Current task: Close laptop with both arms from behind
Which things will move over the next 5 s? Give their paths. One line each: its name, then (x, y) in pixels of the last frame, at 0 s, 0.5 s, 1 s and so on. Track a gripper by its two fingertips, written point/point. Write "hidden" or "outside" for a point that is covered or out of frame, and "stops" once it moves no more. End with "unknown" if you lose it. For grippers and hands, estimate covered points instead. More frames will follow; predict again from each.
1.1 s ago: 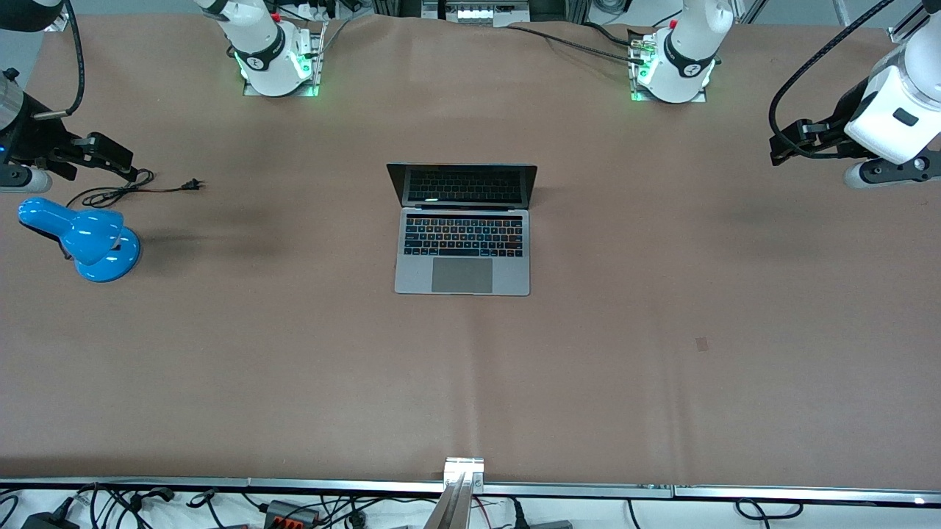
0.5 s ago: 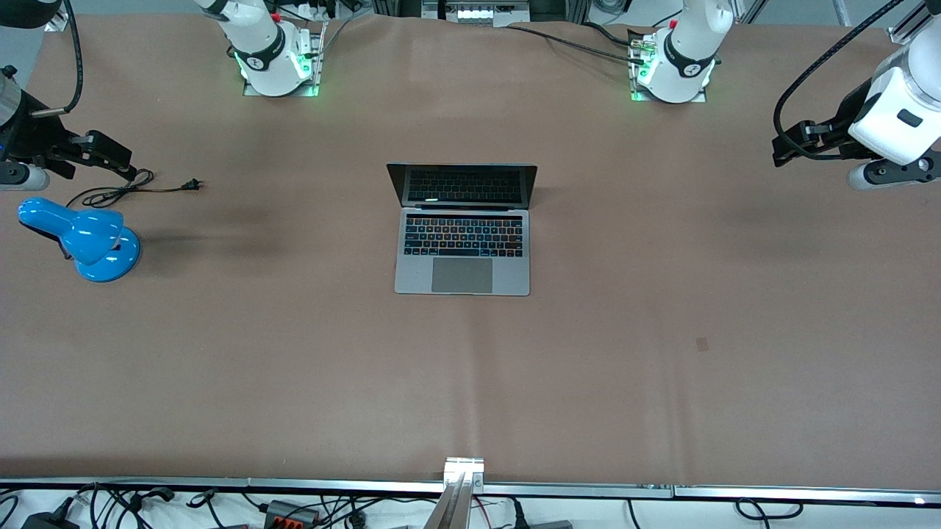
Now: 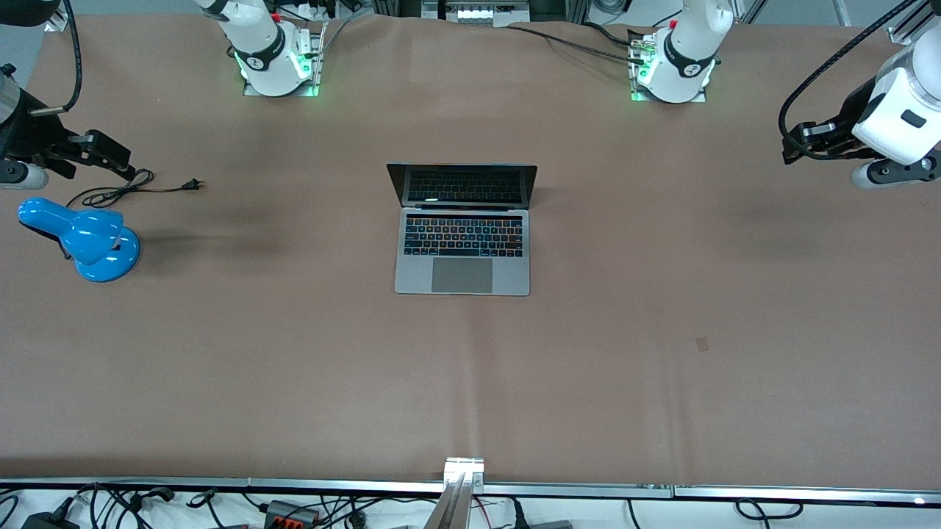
silver laptop: (462, 229) (462, 229) (462, 229) (462, 229) (462, 229) (462, 229) (462, 237) (462, 244) stops
robot's left gripper: (785, 158)/(828, 152) (802, 155)/(803, 155) (784, 148)/(784, 148) (665, 168)/(666, 168) (595, 144)/(596, 144) (550, 136)/(551, 136) (531, 155)/(531, 155) (514, 180)/(514, 180) (519, 215)/(520, 215) (519, 235)/(519, 235) (517, 250)/(517, 250)
robot's right gripper: (75, 174)/(130, 176) (108, 177)/(119, 177) (189, 186)/(189, 186) (309, 166)/(309, 166) (396, 135)/(397, 135) (404, 158)/(404, 158) (388, 180)/(389, 180) (385, 198)/(385, 198) (395, 215)/(395, 215) (400, 236)/(400, 236) (407, 258)/(407, 258)

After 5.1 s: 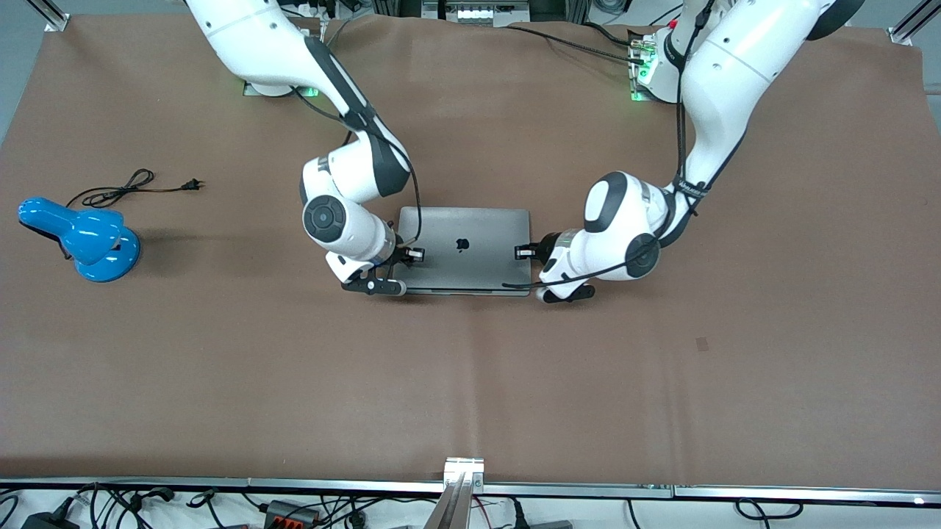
robot's left gripper: (516, 250)/(516, 250) (512, 253)/(513, 253) (521, 251)/(521, 251) (620, 236)/(621, 236) (757, 207)/(772, 206) (792, 171)/(850, 167) (792, 180)/(850, 173) stops
robot's right gripper: (408, 261)/(408, 261) (411, 268)/(412, 268) (411, 275)/(411, 275) (357, 254)/(358, 254) (263, 232)/(282, 233) (150, 247)/(201, 253) (73, 256)/(129, 260) (54, 237)/(112, 239) (78, 210)/(134, 211) (81, 198)/(137, 199) (80, 201)/(136, 201)

